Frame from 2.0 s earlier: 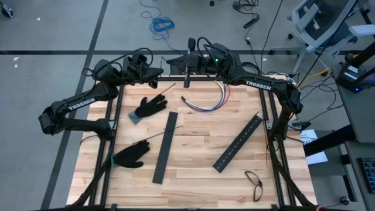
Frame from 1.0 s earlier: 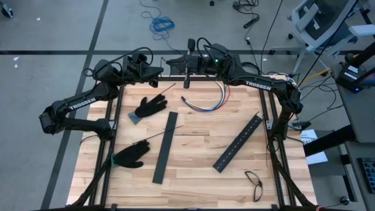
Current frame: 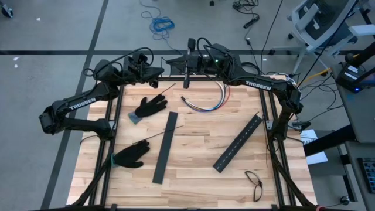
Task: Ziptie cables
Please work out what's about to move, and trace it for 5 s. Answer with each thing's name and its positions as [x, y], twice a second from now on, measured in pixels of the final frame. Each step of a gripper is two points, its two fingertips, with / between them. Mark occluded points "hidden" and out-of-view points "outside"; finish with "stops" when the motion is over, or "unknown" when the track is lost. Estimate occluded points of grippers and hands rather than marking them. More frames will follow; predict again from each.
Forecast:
robot's right gripper: [167, 61]/[167, 61] [167, 62]/[167, 62] [167, 61]/[167, 61] [167, 62]/[167, 62] [167, 61]/[167, 61] [167, 61]/[167, 61] [167, 63]/[167, 63] [166, 64]/[166, 64] [165, 69]/[165, 69] [166, 67]/[166, 67] [167, 61]/[167, 61]

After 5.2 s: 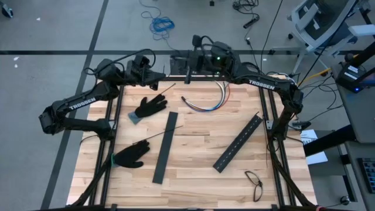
black zip tie: [169, 70] [176, 79] [178, 90] [182, 106] [181, 120] [180, 119] [178, 119] [176, 115] [179, 105] [179, 93] [178, 88]
robot's left gripper: [165, 76]/[165, 76] [172, 88]/[172, 88] [175, 93]/[175, 93] [176, 116]/[176, 116] [176, 117]/[176, 117] [171, 120]/[171, 120] [170, 121]/[170, 121] [174, 130]/[174, 130] [181, 94]/[181, 94] [175, 71]/[175, 71] [170, 67]/[170, 67]
robot's right gripper: [172, 55]/[172, 55] [182, 66]/[182, 66] [181, 89]/[181, 89] [187, 102]/[187, 102] [192, 118]/[193, 118] [188, 119]/[192, 121] [184, 121]/[188, 122] [187, 109]/[189, 109] [197, 103]/[198, 101] [191, 107]/[192, 102] [188, 105]/[189, 101]

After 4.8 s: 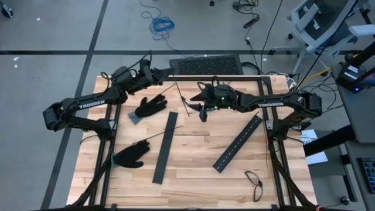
robot's left gripper: [172, 69]/[172, 69] [170, 65]/[170, 65] [169, 64]/[169, 64] [169, 64]/[169, 64] [168, 62]/[168, 62] [168, 63]/[168, 63] [168, 64]/[168, 64] [168, 64]/[168, 64] [169, 65]/[169, 65] [167, 63]/[167, 63] [165, 60]/[165, 60]
robot's right gripper: [188, 104]/[190, 99] [187, 106]/[188, 101] [186, 109]/[187, 104] [186, 107]/[187, 106] stops

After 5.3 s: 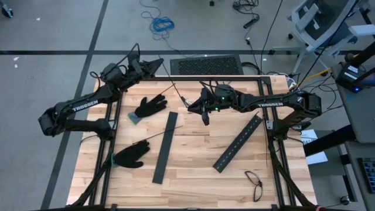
black zip tie: [173, 83] [173, 83] [173, 84] [173, 84] [173, 84] [174, 84] [174, 84] [173, 84] [174, 85] [174, 88] [174, 91]
robot's left gripper: [163, 60]/[163, 60] [163, 60]/[163, 60] [164, 62]/[164, 62] [165, 62]/[165, 62] [165, 61]/[165, 61] [166, 63]/[166, 63] [166, 62]/[166, 62] [165, 62]/[165, 62] [165, 62]/[165, 62] [171, 76]/[171, 76] [173, 88]/[173, 88]
robot's right gripper: [188, 109]/[188, 108] [187, 108]/[187, 107] [186, 107]/[187, 105] [186, 108]/[186, 107] [186, 108]/[186, 107] [186, 108]/[186, 107] [186, 109]/[186, 108] [186, 108]/[186, 107] [186, 108]/[186, 108] [184, 107]/[184, 107] [176, 101]/[176, 101]

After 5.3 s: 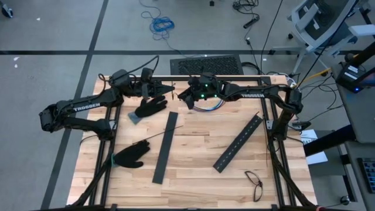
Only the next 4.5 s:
black zip tie: [174, 93] [170, 91] [167, 88] [166, 95] [175, 114] [178, 112] stops
robot's left gripper: [174, 88]/[174, 88] [164, 71]/[164, 71] [163, 77]/[163, 77] [171, 98]/[171, 98] [178, 130]/[178, 130] [184, 131]/[184, 131] stops
robot's right gripper: [178, 97]/[178, 97] [179, 99]/[180, 98] [185, 98]/[188, 96] [190, 101]/[194, 104] [185, 93]/[187, 97] [180, 90]/[180, 94] [177, 85]/[177, 89] stops

